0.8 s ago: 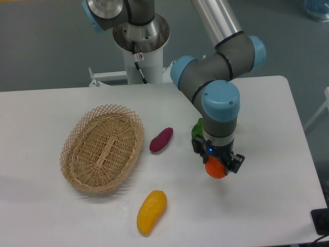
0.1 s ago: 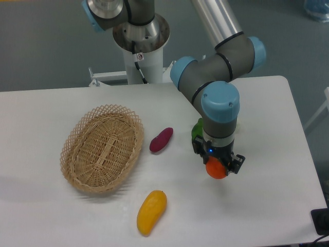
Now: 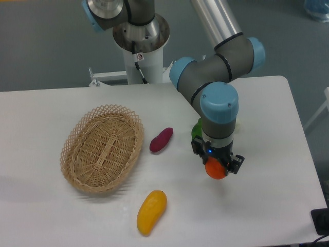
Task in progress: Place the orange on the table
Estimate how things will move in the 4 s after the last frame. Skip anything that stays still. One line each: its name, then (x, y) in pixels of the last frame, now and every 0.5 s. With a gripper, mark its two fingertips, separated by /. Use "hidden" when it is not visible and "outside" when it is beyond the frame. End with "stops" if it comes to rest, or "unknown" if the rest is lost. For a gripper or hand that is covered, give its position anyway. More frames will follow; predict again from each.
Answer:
orange: (216, 168) (209, 171) (197, 179) (192, 184) (188, 188) stops
gripper: (226, 172)/(206, 162) (217, 177)/(197, 167) (207, 184)/(187, 175) (195, 186)/(175, 178) (195, 187)/(169, 175) (200, 185)/(173, 175) (217, 179)/(189, 171) (242, 169)/(214, 157) (245, 159)/(218, 144)

